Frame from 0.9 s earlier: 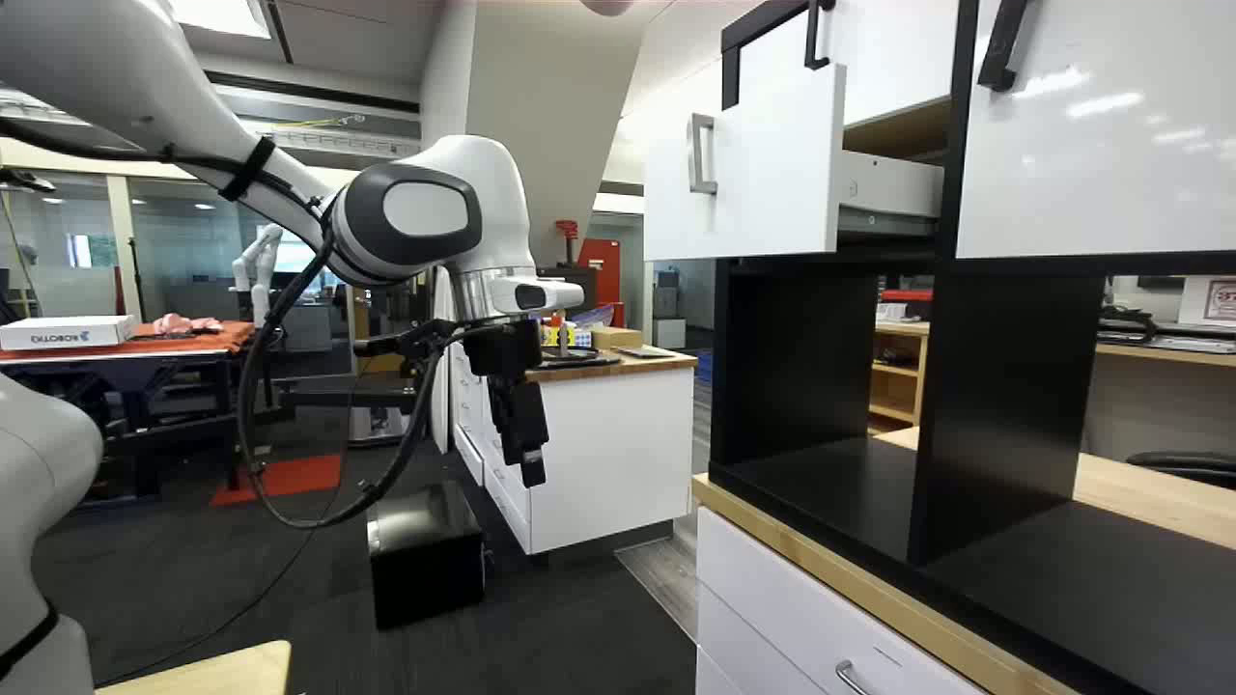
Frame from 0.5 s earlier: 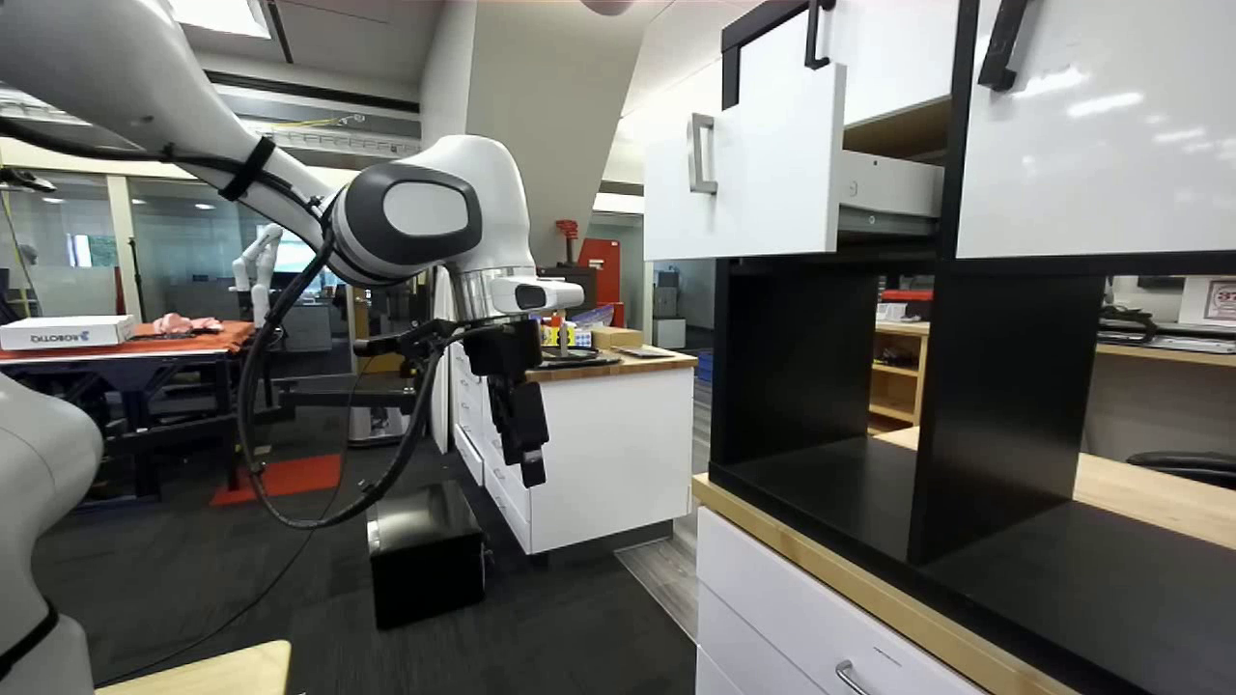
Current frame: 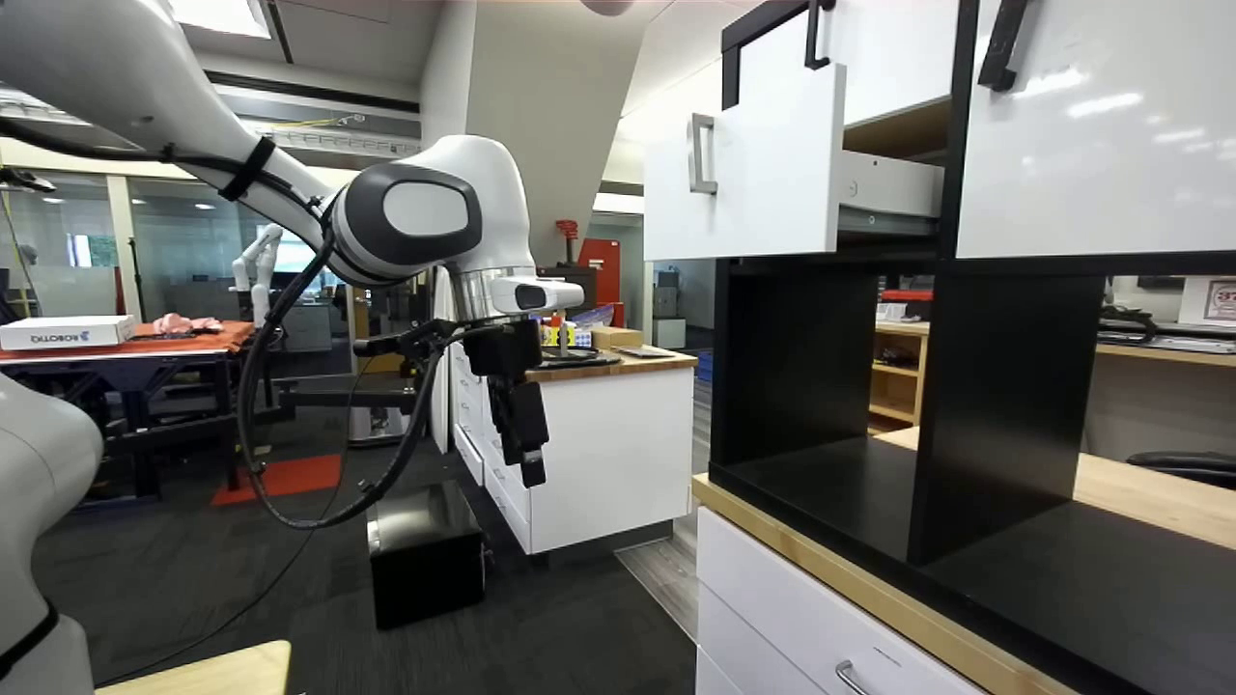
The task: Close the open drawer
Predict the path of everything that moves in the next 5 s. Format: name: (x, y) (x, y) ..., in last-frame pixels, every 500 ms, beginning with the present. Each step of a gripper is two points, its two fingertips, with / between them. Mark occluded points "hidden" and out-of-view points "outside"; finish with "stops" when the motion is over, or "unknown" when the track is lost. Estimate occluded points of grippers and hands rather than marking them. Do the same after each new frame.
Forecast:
white drawer with silver handle: (776, 174) (776, 174) (776, 174) (776, 174) (776, 174) (776, 174) (776, 174) (777, 174) (783, 174) (792, 176) (801, 178)
gripper: (535, 481)/(516, 463) (537, 474)/(517, 457) (572, 413)/(546, 406) (620, 319)/(588, 324) (657, 232)/(622, 250) (685, 167)/(648, 196) (702, 134)/(663, 166) (716, 136)/(675, 166) (738, 162)/(693, 186) (743, 170)/(697, 192) (748, 187)/(701, 207)

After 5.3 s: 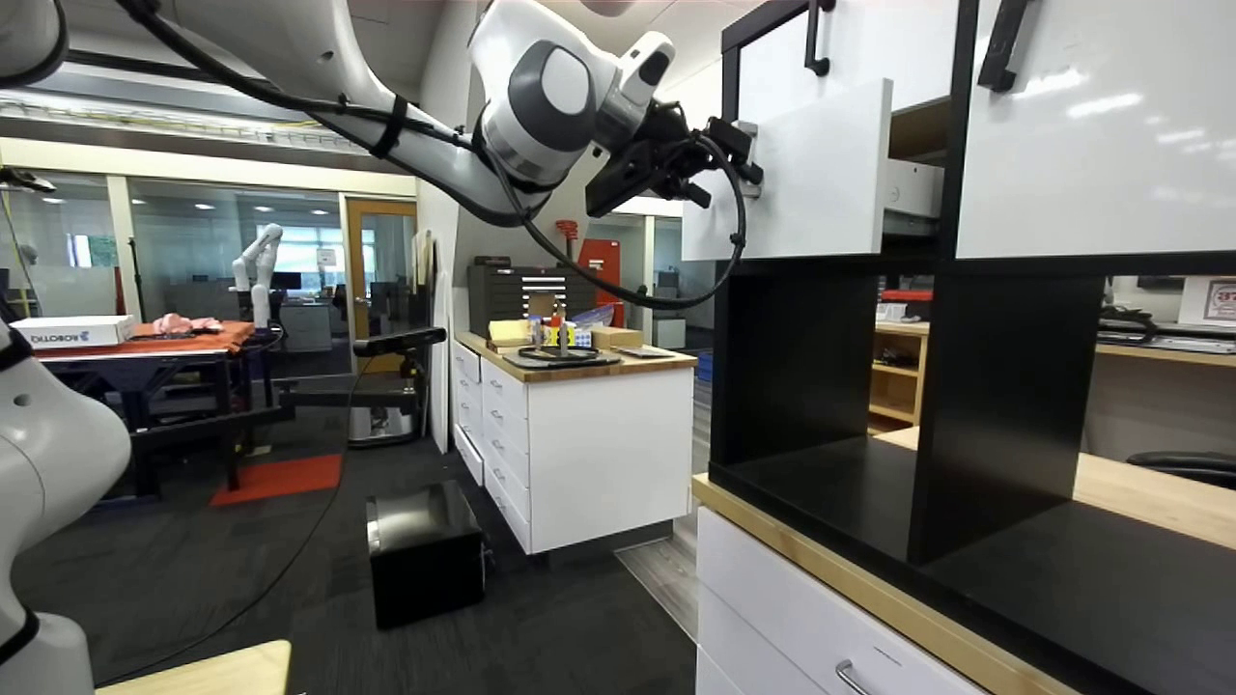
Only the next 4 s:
white drawer with silver handle: (807, 180) (816, 181) (826, 183) (839, 186) stops
gripper: (755, 179)/(709, 201) (766, 159)/(719, 187) (785, 159)/(737, 187) (808, 165)/(761, 193) (819, 172)/(773, 200) (802, 179)/(760, 206) (734, 205)/(699, 222) (680, 270)/(654, 279) (661, 336)/(641, 336)

